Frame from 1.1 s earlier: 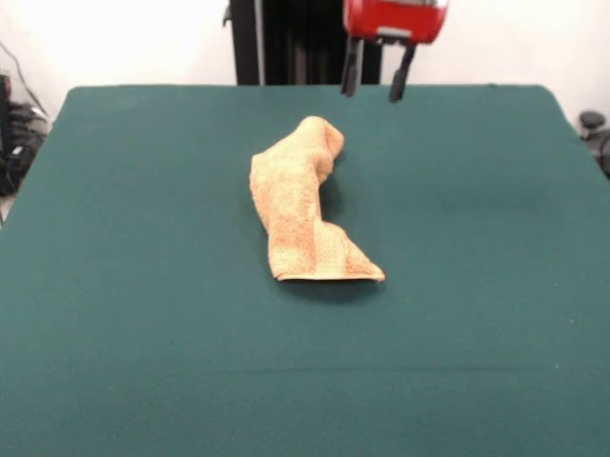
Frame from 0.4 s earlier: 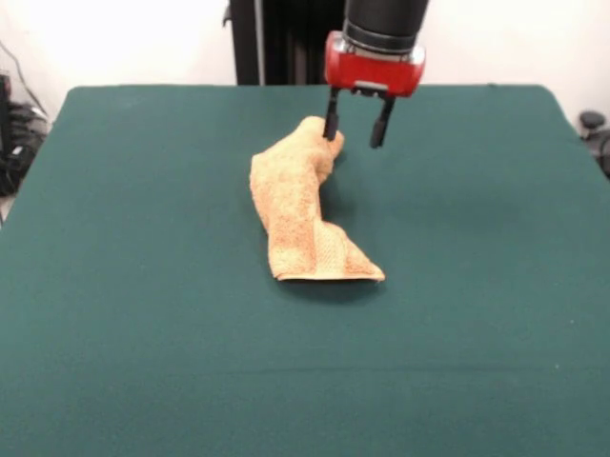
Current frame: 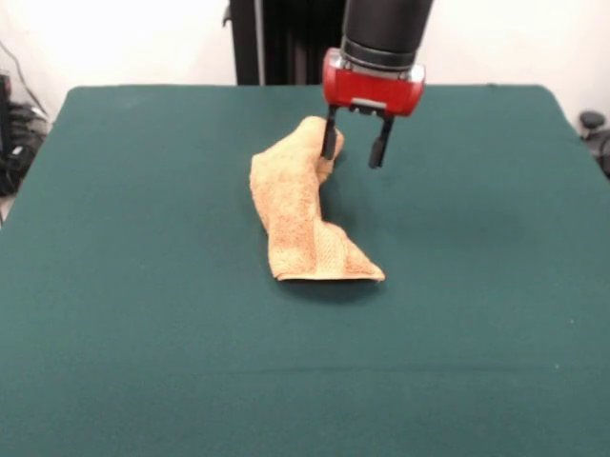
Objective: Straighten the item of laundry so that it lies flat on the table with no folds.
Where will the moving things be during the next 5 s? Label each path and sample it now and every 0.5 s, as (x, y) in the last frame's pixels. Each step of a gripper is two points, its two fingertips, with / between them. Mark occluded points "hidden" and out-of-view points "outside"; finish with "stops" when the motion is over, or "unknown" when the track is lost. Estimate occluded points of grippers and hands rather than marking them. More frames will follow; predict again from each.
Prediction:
orange towel: (301, 204) (301, 204) (299, 204) (293, 204) (290, 204) (290, 207) (290, 216) (292, 221) (294, 222) (301, 216) (326, 196)
gripper: (369, 170)/(333, 163) (370, 189)/(333, 179) (350, 238)/(317, 223) (336, 258)/(306, 241) (332, 258)/(301, 240) (332, 269)/(303, 251) (329, 285)/(299, 267) (317, 280)/(306, 274) (314, 278)/(314, 277) (327, 256)/(326, 256) (380, 200)/(379, 199)

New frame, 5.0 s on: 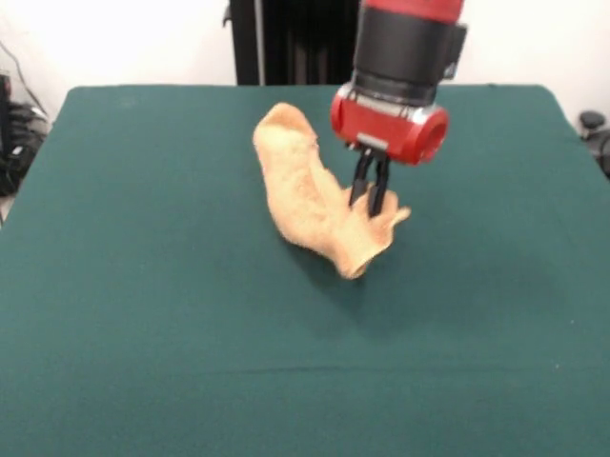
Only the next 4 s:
orange towel: (319, 197) (387, 183) (442, 150) (462, 85) (417, 68) (353, 112) (373, 154) (325, 234) (325, 234)
gripper: (345, 234)/(345, 234) (409, 180)/(408, 179) (478, 139)/(477, 139) (494, 58)/(493, 58) (458, 12)/(457, 12) (365, 57)/(364, 57) (381, 69)/(373, 66) (407, 80)/(373, 67) (415, 88)/(381, 75)

